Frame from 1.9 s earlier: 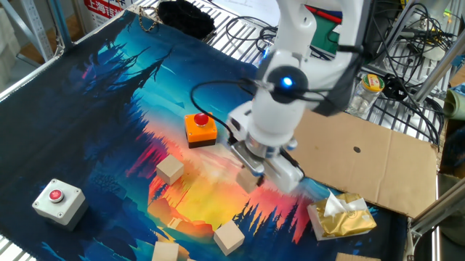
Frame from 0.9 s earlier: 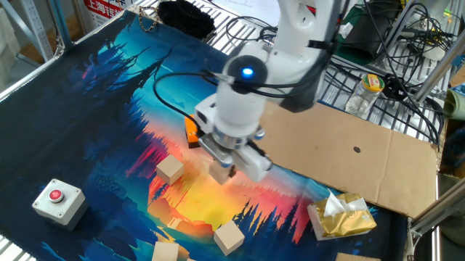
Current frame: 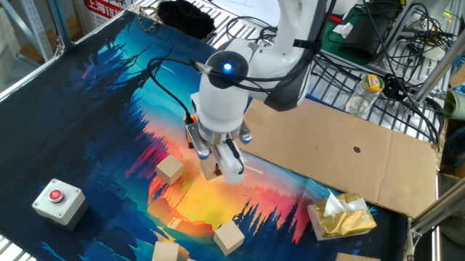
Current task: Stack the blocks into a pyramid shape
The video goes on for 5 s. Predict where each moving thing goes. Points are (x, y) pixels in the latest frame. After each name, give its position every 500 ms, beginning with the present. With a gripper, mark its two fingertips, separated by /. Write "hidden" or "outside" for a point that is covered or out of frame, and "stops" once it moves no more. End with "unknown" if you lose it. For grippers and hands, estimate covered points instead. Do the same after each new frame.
wooden cube block: (211, 167) (209, 166) (206, 166) (203, 166) (200, 169) (197, 172) (195, 176) (193, 179) (191, 180) stops
gripper: (211, 157)/(219, 172) (210, 157)/(214, 171) (208, 157)/(209, 171) (206, 158)/(203, 172) (205, 161)/(198, 173) (203, 165)/(193, 176) (201, 171)/(188, 180) (201, 174)/(187, 182) (199, 174)/(186, 184) (195, 175)/(183, 186) (194, 174)/(183, 186)

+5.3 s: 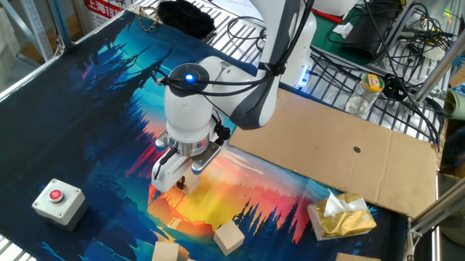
gripper: (194, 174)/(183, 186) (193, 173)/(182, 185) (192, 173)/(182, 185) (192, 174)/(181, 186) (191, 175)/(181, 187) (189, 175)/(179, 187) (189, 176)/(179, 188) (189, 176)/(179, 188) (189, 176)/(179, 188) (194, 168)/(176, 192) (193, 164)/(179, 190)

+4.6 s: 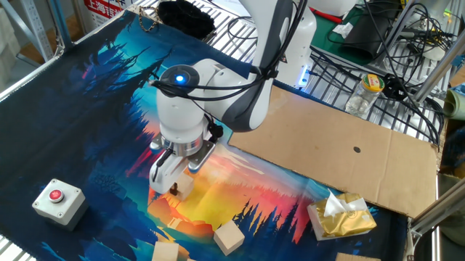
gripper: (194, 168)/(176, 192) (193, 164)/(179, 190) (193, 161)/(179, 187) (192, 158)/(178, 184) (194, 160)/(180, 186) (192, 169)/(176, 197) (189, 176)/(173, 203) (187, 178)/(172, 206) (187, 178)/(172, 206) (187, 178)/(172, 206) (183, 185)/(176, 198)

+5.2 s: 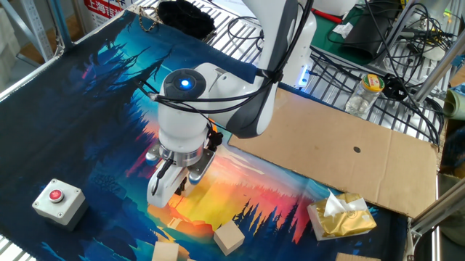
gripper: (179, 192)/(179, 192) (180, 192)/(180, 192) (181, 192)/(181, 192) (178, 193)/(178, 193) (177, 193)/(177, 193) (178, 193)/(178, 193) (180, 192)/(180, 192) (180, 191)/(180, 191) (180, 190)/(180, 190) (182, 192)/(182, 192) (198, 195)/(198, 195)

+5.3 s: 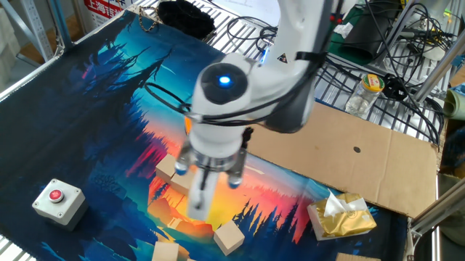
gripper: (202, 196)/(202, 196) (223, 198)/(223, 198) (242, 197)/(242, 197) (254, 197)/(254, 197) (264, 197)/(264, 197) (268, 200)/(268, 200) (268, 200)/(268, 200) (268, 200)/(268, 200) (259, 202)/(287, 226) (238, 213)/(266, 237) (212, 229)/(240, 253)

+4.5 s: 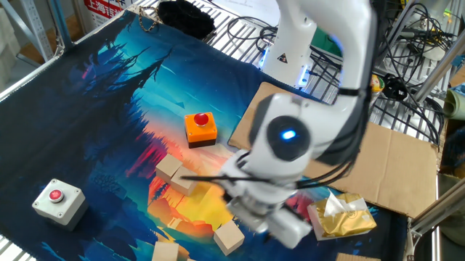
gripper: (238, 213)/(266, 237) (212, 229)/(240, 253) (211, 230)/(238, 255) (216, 225)/(242, 250) (222, 222)/(245, 250) (222, 225)/(244, 253) (222, 225)/(244, 253) (222, 225)/(244, 253) (222, 225)/(244, 253) (227, 231)/(238, 246) (228, 224)/(242, 238)

